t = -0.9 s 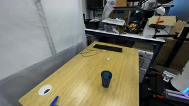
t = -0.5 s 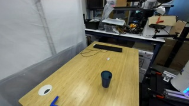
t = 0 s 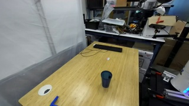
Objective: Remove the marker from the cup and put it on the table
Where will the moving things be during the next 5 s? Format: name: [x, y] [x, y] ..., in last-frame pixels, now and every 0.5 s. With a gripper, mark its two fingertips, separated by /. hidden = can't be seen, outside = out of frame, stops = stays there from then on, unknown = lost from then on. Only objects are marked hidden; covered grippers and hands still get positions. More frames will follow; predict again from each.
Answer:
gripper: [142, 28]/[141, 31] [124, 34]/[126, 38] [114, 48]/[118, 53] [111, 52]/[112, 57] [111, 53]/[111, 57] [110, 59]/[106, 63] [108, 65]/[100, 68] [109, 68]/[100, 71] [109, 69]/[104, 70] [109, 72]/[107, 73] [110, 73]/[106, 75]

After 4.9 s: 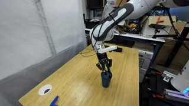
black and white marker: [107, 80] [107, 80] [107, 80] [107, 80] [105, 73] [103, 60] [103, 57] [104, 64] [104, 67] [104, 70] [104, 70]
gripper: [110, 73]/[106, 75] [110, 75]/[107, 77] [111, 78]/[109, 79] [110, 78]/[109, 79] [107, 72]/[105, 73] [107, 53]/[106, 54] [105, 54]/[103, 55] [108, 64]/[107, 65] [106, 70]/[105, 71] [108, 72]/[107, 73] [110, 71]/[106, 73]

